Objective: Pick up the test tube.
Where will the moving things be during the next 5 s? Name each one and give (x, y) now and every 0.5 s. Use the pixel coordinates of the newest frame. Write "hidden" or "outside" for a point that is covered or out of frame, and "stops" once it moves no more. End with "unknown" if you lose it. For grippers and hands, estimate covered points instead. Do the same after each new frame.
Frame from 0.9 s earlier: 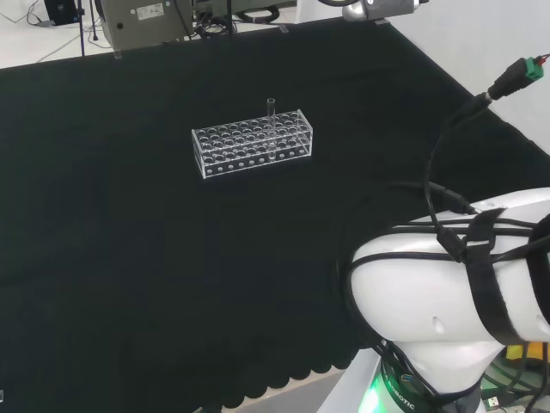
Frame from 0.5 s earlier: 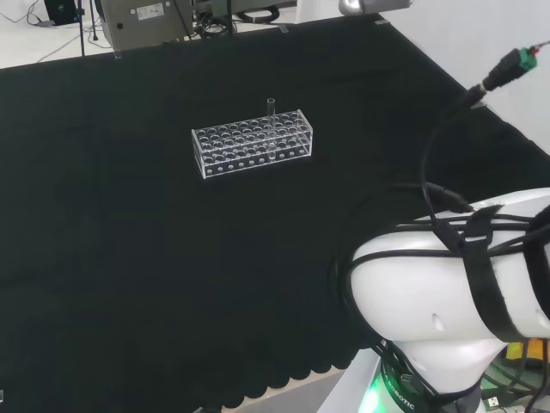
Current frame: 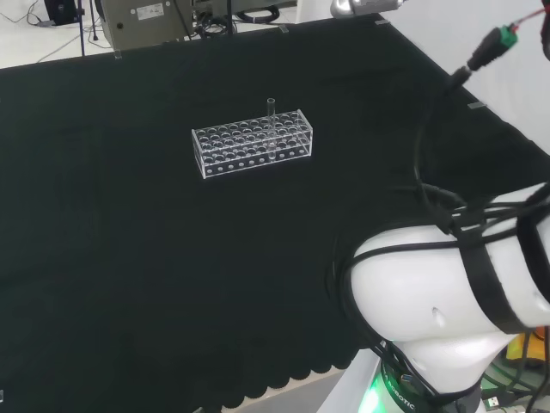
robot's hand: outside outside (255, 17) (255, 51) (257, 74) (263, 89) (266, 97) (259, 109) stops

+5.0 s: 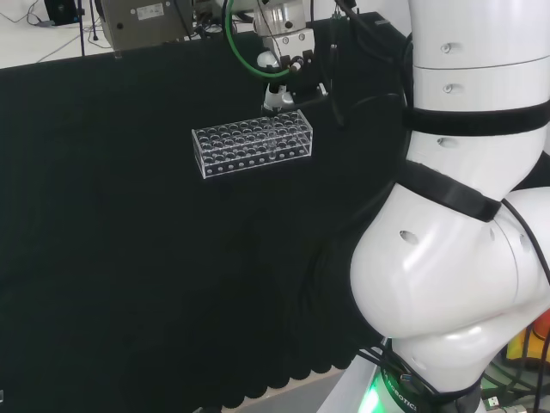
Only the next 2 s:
clear glass test tube: (272, 128) (272, 125) (272, 118) (272, 106) (272, 91)
robot's hand: (257, 109) (265, 104) (266, 97) (267, 85) (268, 66)

